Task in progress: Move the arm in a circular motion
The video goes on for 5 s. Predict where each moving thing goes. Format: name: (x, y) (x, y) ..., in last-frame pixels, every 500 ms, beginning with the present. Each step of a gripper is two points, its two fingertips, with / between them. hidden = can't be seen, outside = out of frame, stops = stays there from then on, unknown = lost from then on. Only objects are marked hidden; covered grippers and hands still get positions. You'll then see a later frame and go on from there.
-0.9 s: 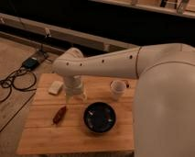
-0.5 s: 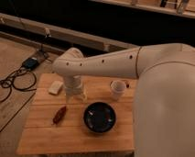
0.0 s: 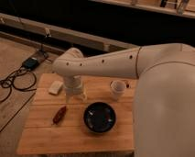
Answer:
robot's right gripper: (68, 103)/(87, 101) (68, 103)/(87, 101) (68, 103)/(87, 101) (68, 103)/(87, 101) (68, 103)/(87, 101) (66, 111)/(86, 109) (80, 114)/(100, 115) (96, 100)/(116, 102) (85, 87)/(103, 85) (64, 90)/(81, 83) (54, 111)/(71, 99)

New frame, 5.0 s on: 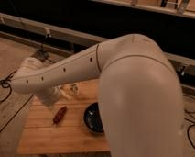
robot's right gripper: (54, 111)/(71, 99) (65, 125)/(85, 115) (95, 114)/(116, 111) (102, 92)/(122, 91) (83, 82)/(101, 79) (60, 100)/(77, 91) (60, 117)/(78, 107) (84, 118)/(104, 114) (99, 101)/(119, 100) (87, 86)/(105, 83) (62, 92)/(80, 85)

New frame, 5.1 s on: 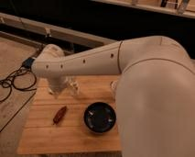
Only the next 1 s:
robot's right gripper: (58, 96)/(76, 88) (56, 119)/(74, 108) (76, 121)/(96, 114)

